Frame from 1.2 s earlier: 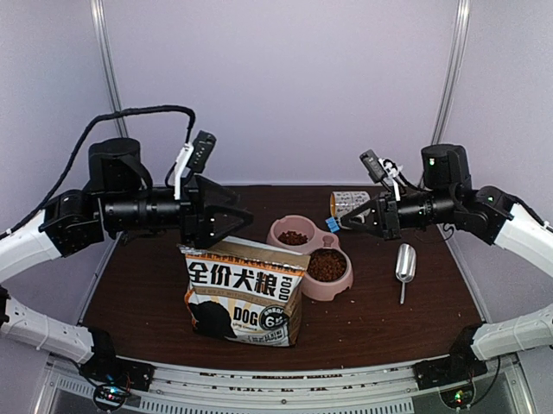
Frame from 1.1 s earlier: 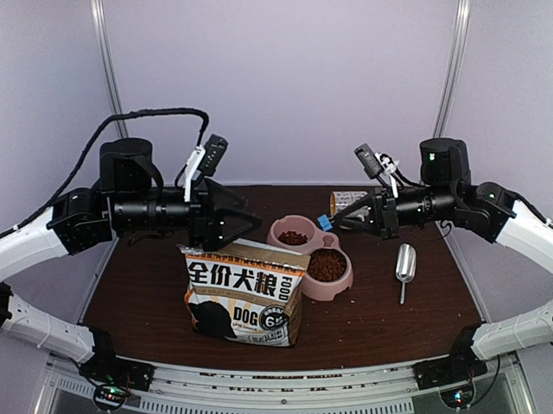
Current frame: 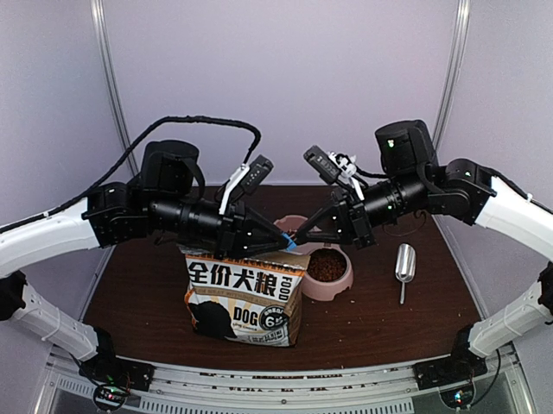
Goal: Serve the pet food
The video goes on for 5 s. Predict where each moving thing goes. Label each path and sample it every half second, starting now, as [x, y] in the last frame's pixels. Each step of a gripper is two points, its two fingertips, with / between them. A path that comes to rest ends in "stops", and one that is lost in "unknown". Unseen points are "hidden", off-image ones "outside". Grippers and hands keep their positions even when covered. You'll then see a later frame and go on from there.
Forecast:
robot's left gripper: [284, 238]/[286, 244] [285, 244]/[285, 245] [284, 239]/[284, 240] [282, 241]/[282, 242] [282, 244]/[283, 245] [281, 246]/[281, 248] [279, 245]/[280, 247] [248, 216]/[258, 241] [245, 208]/[247, 232] [251, 239]/[250, 247] [252, 246]/[252, 246]
robot's right gripper: [298, 236]/[298, 236] [299, 239]/[299, 239] [299, 248]/[300, 234] [298, 244]/[303, 226] [289, 248]/[291, 234] [290, 243]/[290, 232] [291, 241]/[291, 236] [297, 236]/[298, 231] [304, 234]/[305, 230] [297, 230]/[299, 227] [296, 238]/[298, 236]

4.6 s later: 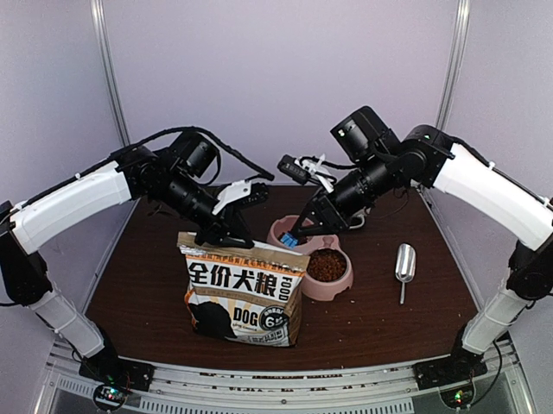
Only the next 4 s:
blue binder clip: [289, 239] [292, 245] [285, 253] stops
robot's left gripper: [252, 243]/[252, 247] [252, 246]/[252, 247] [252, 247]/[252, 247] [251, 245]/[251, 249] [222, 205]/[226, 234] [191, 172]/[211, 191] [105, 185]/[130, 177] [84, 258]/[108, 244] [103, 223]/[130, 220]
robot's right gripper: [295, 232]/[296, 230] [296, 236]/[298, 235] [288, 246]/[290, 244] [284, 248]/[285, 247] [279, 251]/[290, 238] [282, 211]/[302, 199] [367, 191]/[391, 194] [433, 219]/[457, 228] [435, 225]/[459, 232]

